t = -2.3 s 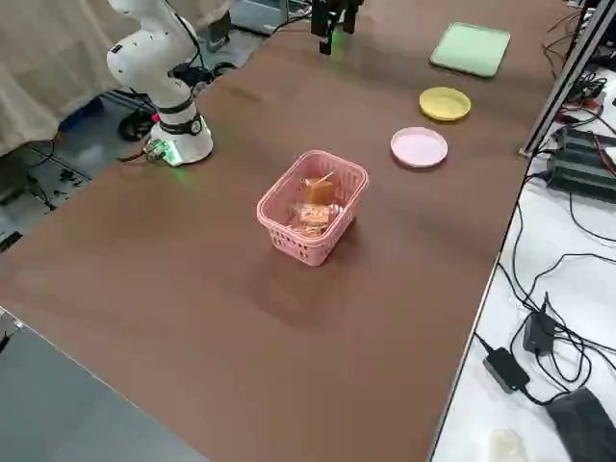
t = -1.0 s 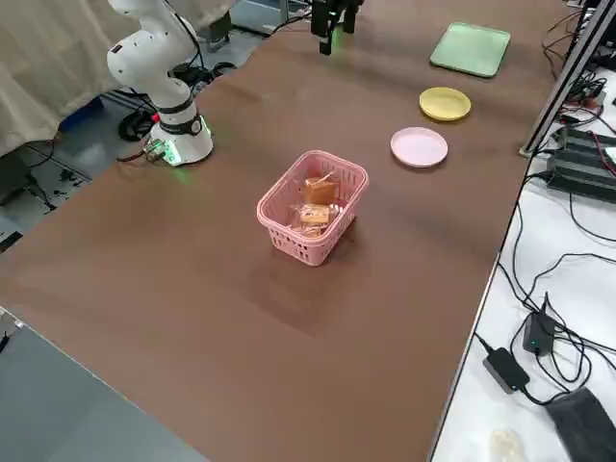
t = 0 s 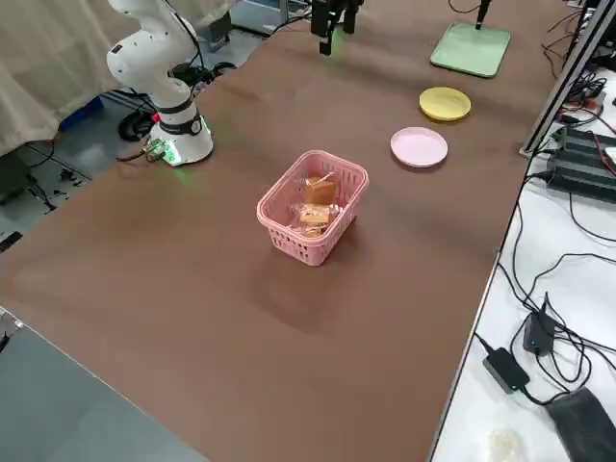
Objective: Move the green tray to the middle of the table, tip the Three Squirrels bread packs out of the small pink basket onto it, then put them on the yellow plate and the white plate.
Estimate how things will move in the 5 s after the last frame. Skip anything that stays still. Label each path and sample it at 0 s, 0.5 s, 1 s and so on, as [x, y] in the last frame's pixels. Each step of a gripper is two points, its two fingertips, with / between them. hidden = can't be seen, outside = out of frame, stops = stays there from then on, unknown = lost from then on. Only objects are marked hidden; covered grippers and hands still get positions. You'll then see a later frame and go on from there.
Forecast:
green tray: [470, 49] [471, 49] [471, 48] [447, 48] [415, 48] [389, 56] [370, 77] [350, 98] stops
robot's left gripper: [479, 28]/[481, 19] [477, 32]/[478, 27] [478, 28]/[478, 27] [467, 27]/[467, 26] [429, 22]/[430, 21] [412, 35]/[413, 34] [385, 55]/[386, 54] [369, 69]/[371, 68] [401, 57]/[406, 48] [463, 3]/outside outside
robot's right gripper: [326, 53]/[348, 34] [326, 53]/[348, 34] [326, 53]/[348, 34] [326, 54]/[347, 34] [326, 54]/[347, 34] [326, 54]/[347, 34] [326, 54]/[347, 34] [326, 54]/[347, 34] [326, 54]/[347, 34] [327, 55]/[348, 35] [332, 96]/[350, 76]

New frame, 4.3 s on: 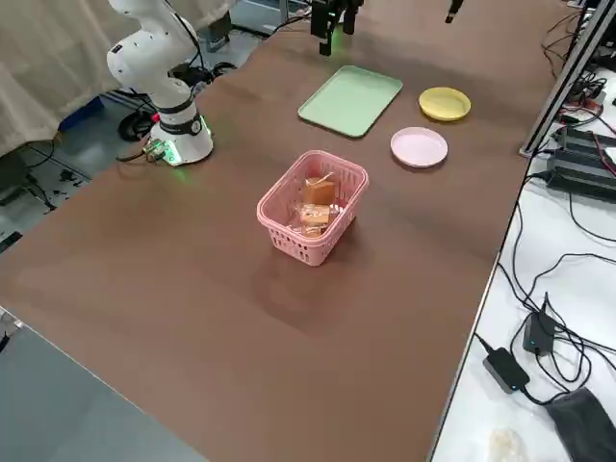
robot's left gripper: [447, 22]/[450, 13] outside outside outside stops
robot's right gripper: [326, 54]/[347, 35] [333, 74]/[352, 55] [330, 127]/[346, 107] [328, 152]/[342, 134] [332, 171]/[344, 153] [332, 173]/[342, 158] [331, 173]/[338, 164] [332, 173]/[338, 163] [331, 165]/[338, 155] [329, 171]/[336, 160] [330, 173]/[336, 162]

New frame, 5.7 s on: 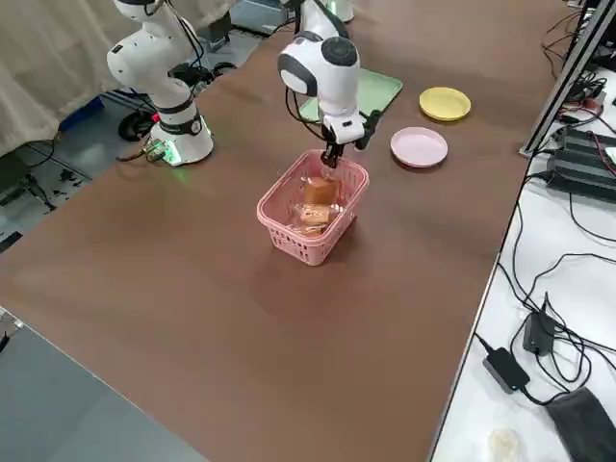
pink basket: [313, 207] [314, 206] [315, 203] [316, 200] [332, 158] [352, 106] [362, 87] [371, 69] [376, 58] stops
wrapped bread pack: [320, 192] [321, 191] [322, 189] [323, 187] [338, 144] [355, 91] [358, 78] [362, 64] [363, 55] stops
wrapped bread pack: [315, 215] [316, 214] [317, 212] [317, 211] [333, 173] [353, 125] [360, 106] [366, 87] [369, 75] stops
wrapped bread pack: [311, 230] [312, 229] [313, 228] [314, 226] [330, 190] [351, 144] [361, 123] [371, 102] [376, 88] [375, 84] [374, 82]
robot's right gripper: [333, 167]/[339, 155] [333, 172]/[339, 161] [334, 174]/[338, 166] [335, 169]/[336, 167] [343, 139]/[344, 137] [363, 73]/[364, 71] [385, 18]/[385, 15] [383, 13]/[384, 11] [385, 19]/[386, 17] [380, 14]/[381, 12] [376, 17]/[376, 15]

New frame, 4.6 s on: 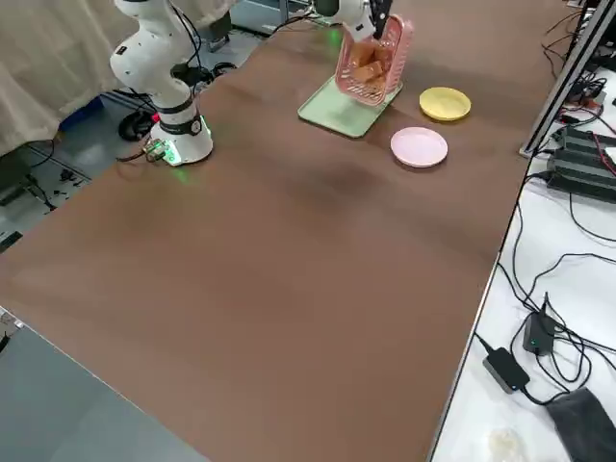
wrapped bread pack: [367, 72] [365, 71] [364, 71] [363, 70] [364, 70] [365, 70] [366, 71] [366, 72] [366, 76] [366, 84] [365, 89]
robot's right gripper: [379, 16]/[380, 13] [375, 16]/[375, 14] [369, 15]/[369, 13] [367, 13]/[367, 11] [367, 16]/[367, 14] [365, 21]/[365, 19] [363, 20]/[363, 18] [361, 21]/[361, 20] [360, 28]/[359, 26] [358, 31]/[358, 30] [357, 36]/[356, 34]

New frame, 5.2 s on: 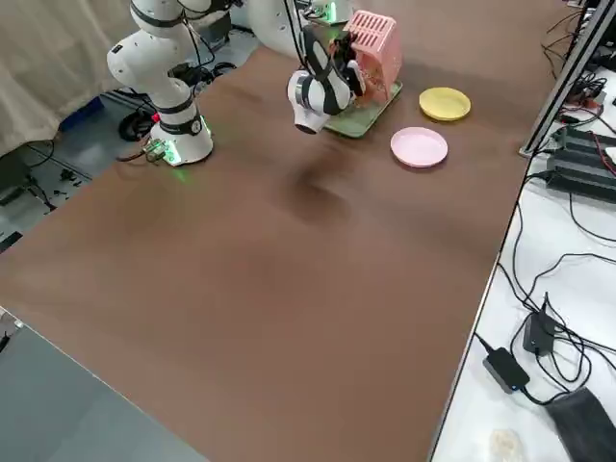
pink basket: [370, 58] [370, 50] [370, 43] [371, 36] [374, 32] [377, 28] [382, 27] [385, 24] [386, 21] [387, 18] [384, 36]
robot's right gripper: [356, 35]/[355, 34] [352, 31]/[352, 30] [353, 24]/[352, 23] [355, 16]/[355, 15] [355, 16]/[354, 15] [358, 8]/[357, 7] [362, 6]/[361, 5] [364, 8]/[363, 7] [367, 3]/[367, 2] outside outside

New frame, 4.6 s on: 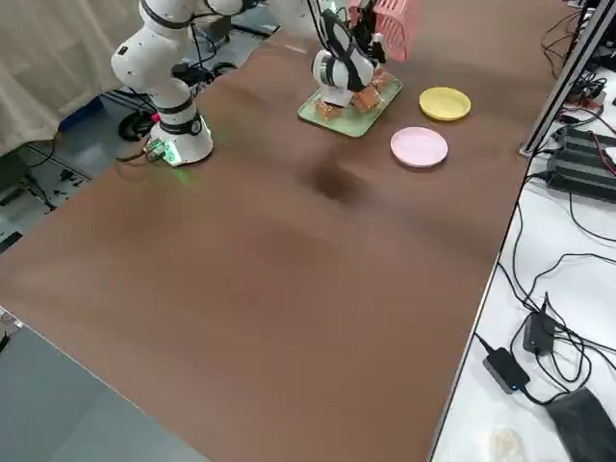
pink basket: [387, 17] [384, 41] [381, 64] [372, 89] [338, 121] [304, 153] [289, 171] [286, 178] [283, 184] [280, 191] [280, 191]
wrapped bread pack: [366, 96] [366, 96] [366, 96] [366, 96] [366, 96] [366, 96] [365, 97] [361, 96] [357, 95] [352, 93] [351, 93]
wrapped bread pack: [376, 79] [376, 79] [376, 79] [376, 79] [376, 79] [376, 79] [377, 80] [375, 85] [372, 92] [369, 98] [368, 99]
robot's left gripper: outside outside outside [433, 18]/[438, 12] [408, 68]/[413, 57] [395, 80]/[401, 67] [384, 90]/[391, 76] [389, 88]/[397, 75] [370, 92]/[381, 80] [364, 98]/[376, 87] [359, 102]/[372, 91]
robot's right gripper: outside outside [389, 2]/outside [370, 44]/[371, 41] [330, 97]/[331, 95] [318, 121]/[319, 119] [311, 139]/[312, 137] [306, 147]/[307, 145] [306, 153]/[307, 152] [302, 160]/[312, 149] [314, 148]/[332, 126]

